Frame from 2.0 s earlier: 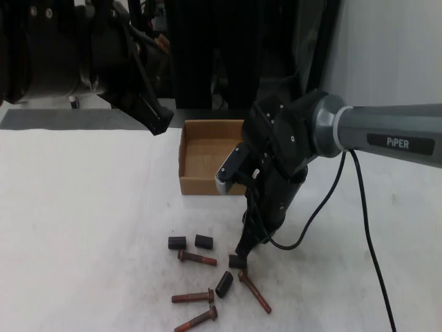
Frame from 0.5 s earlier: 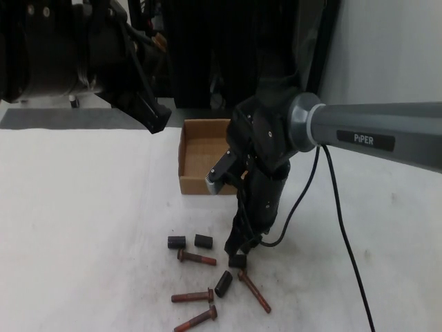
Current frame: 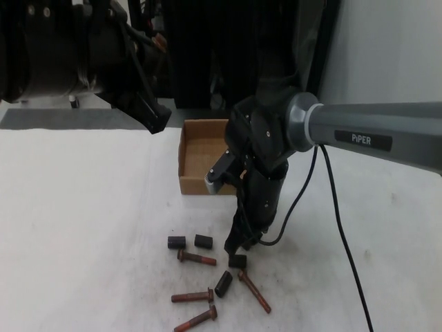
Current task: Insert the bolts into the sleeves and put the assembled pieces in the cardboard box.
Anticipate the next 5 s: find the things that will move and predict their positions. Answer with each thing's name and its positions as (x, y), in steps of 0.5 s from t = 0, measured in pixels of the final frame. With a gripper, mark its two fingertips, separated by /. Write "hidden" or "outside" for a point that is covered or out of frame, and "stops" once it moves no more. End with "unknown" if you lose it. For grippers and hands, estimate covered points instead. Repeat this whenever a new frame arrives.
rusty bolt: (157, 56) (155, 55) (155, 55) (155, 55) (122, 24) (120, 155) (168, 195) (188, 174) (191, 172) (195, 171) (199, 171)
black sleeve: (247, 241) (247, 239) (247, 239) (247, 239) (242, 143) (271, 187) (246, 221) (213, 207) (207, 205) (202, 202) (199, 200)
left gripper: (161, 57)/(154, 47) (160, 56)/(153, 46) (160, 56)/(153, 46) (160, 56)/(153, 46) (124, 19)/(116, 8) (126, 156)/(110, 140) (174, 201)/(166, 180) (193, 177)/(186, 156) (196, 176)/(189, 155) (199, 174)/(192, 153) (203, 174)/(196, 153)
right gripper: (250, 246)/(240, 230) (249, 243)/(241, 233) (249, 244)/(242, 233) (249, 244)/(242, 233) (242, 151)/(239, 138) (267, 205)/(271, 180) (242, 236)/(249, 212) (209, 223)/(214, 203) (204, 221)/(209, 198) (199, 219)/(204, 194) (196, 217)/(202, 191)

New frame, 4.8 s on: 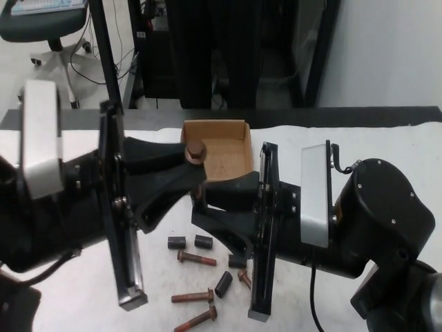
rusty bolt: (197, 170) (202, 171) (200, 176) (203, 195) (211, 186) (220, 169) (229, 153) (224, 146) (219, 160) (218, 165) hidden
black sleeve: (198, 200) (200, 199) (200, 198) (203, 196) hidden hidden hidden hidden (220, 166) (220, 166) hidden
left gripper: (201, 174)/(194, 152) (206, 174)/(200, 154) (206, 192)/(197, 164) (211, 195)/(198, 150) (196, 202)/(181, 151) (175, 212)/(158, 158) (153, 223)/(135, 164) (153, 223)/(135, 164) (153, 223)/(135, 164) (159, 239)/(151, 175) (157, 253)/(147, 196)
right gripper: (195, 217)/(201, 192) (196, 216)/(203, 190) (196, 216)/(203, 190) (200, 211)/(207, 186) (207, 194)/(215, 173) (216, 173)/(224, 159) (224, 152)/(233, 145) (219, 146)/(228, 138) (212, 145)/(231, 135) (220, 132)/(234, 112) (224, 222)/(218, 201)

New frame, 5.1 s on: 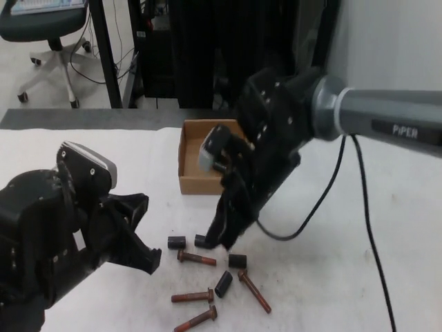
rusty bolt: (197, 258) (197, 258) (196, 258) (195, 261) (193, 263) (196, 251) (216, 179) (240, 170) (267, 175) (276, 173) (281, 169)
black sleeve: (204, 241) (204, 241) (204, 241) hidden hidden hidden (210, 197) stops
left gripper: (156, 256)/(144, 201) (147, 254)/(132, 196) (140, 252)/(123, 192) (140, 252)/(123, 192) (140, 253)/(123, 192) (142, 256)/(127, 194) (151, 269)/(146, 205) (163, 212)/(167, 155) (165, 243)/(170, 207) (165, 254)/(171, 225) (165, 253)/(173, 227)
right gripper: (224, 245)/(214, 225) (215, 252)/(202, 231) (206, 258)/(192, 237) (199, 263)/(189, 245) (192, 267)/(185, 253) (191, 256)/(186, 245) (212, 183)/(207, 173) (235, 172)/(231, 162) (262, 176)/(258, 165) (271, 174)/(267, 163) (275, 170)/(271, 160)

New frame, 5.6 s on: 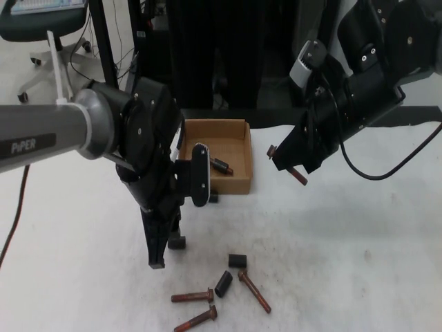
rusty bolt: (287, 165) (287, 165) (287, 165) (287, 165) (287, 165) (287, 165) (286, 157) (294, 112) (340, 61) (298, 75) (255, 89)
black sleeve: (177, 243) (177, 243) (177, 243) (177, 243) (177, 243) (177, 245) (177, 245) hidden (200, 148) (209, 151) (219, 154)
left gripper: (166, 253)/(175, 230) (166, 257)/(174, 234) (168, 257)/(175, 234) (168, 258)/(175, 235) (171, 257)/(176, 236) (176, 254)/(178, 239) (182, 239)/(182, 224) (202, 175)/(199, 162) (207, 157)/(197, 144) (215, 160)/(207, 146) (224, 163)/(217, 149)
right gripper: (280, 166)/(276, 156) (280, 166)/(276, 156) (280, 166)/(276, 156) (280, 166)/(276, 156) (280, 166)/(276, 156) (280, 166)/(276, 156) (280, 156)/(277, 146) (288, 107)/(289, 97) (339, 53)/(345, 42) (295, 69)/(301, 56) (251, 84)/(256, 70)

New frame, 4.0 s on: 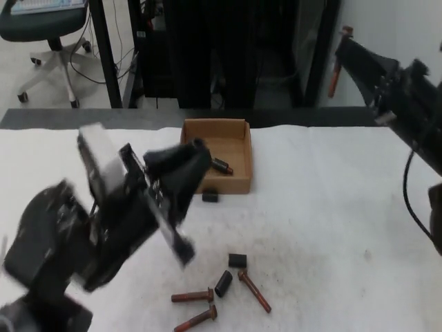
rusty bolt: (340, 61) (298, 75) (255, 89) (228, 98) (222, 100) (217, 105) (214, 115) (211, 117) (211, 121) (210, 132) (196, 146)
black sleeve: (200, 148) (209, 151) (219, 154) (224, 153) (223, 145) (220, 143) (217, 146) (212, 136) (212, 135) (211, 143) (197, 146)
left gripper: (207, 157)/(197, 144) (215, 160)/(207, 146) (224, 163)/(217, 149) (229, 162)/(222, 147) (228, 154)/(220, 139) (225, 151)/(216, 137) (223, 155)/(213, 140) (219, 146)/(209, 130) (219, 145)/(208, 129) (217, 152)/(207, 137) (202, 151)/(194, 138)
right gripper: (339, 53)/(345, 42) (295, 69)/(301, 56) (251, 84)/(256, 70) (222, 95)/(227, 79) (217, 98)/(223, 82) (212, 102)/(218, 86) (209, 113)/(214, 97) (206, 116)/(211, 99) (205, 119)/(211, 104) (207, 126)/(216, 113) (215, 124)/(226, 106)

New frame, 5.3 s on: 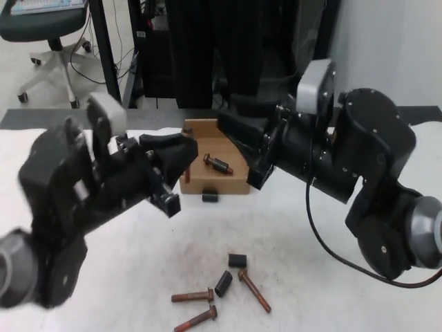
rusty bolt: (187, 155) (182, 112) (196, 127) (208, 140) (207, 142) (205, 149) (204, 146) stops
black sleeve: (188, 147) (182, 104) hidden hidden hidden (208, 147) (207, 144) stops
left gripper: (193, 151)/(186, 139) (184, 113)/(178, 101) (201, 128)/(192, 118) (214, 140)/(204, 132) (216, 141)/(203, 132) (216, 133)/(194, 118) (181, 86)/(164, 59) (147, 38)/(135, 0) (105, 149)/(96, 70) (123, 302)/(126, 216) (124, 324)/(129, 236)
right gripper: (220, 122)/(233, 102) (285, 181)/(288, 155) (284, 195)/(287, 173) (284, 206)/(286, 188) (284, 207)/(284, 189) (284, 207)/(285, 188) (290, 204)/(290, 182) (295, 201)/(295, 176) (278, 234)/(266, 198) (262, 287)/(250, 250) (259, 308)/(250, 277)

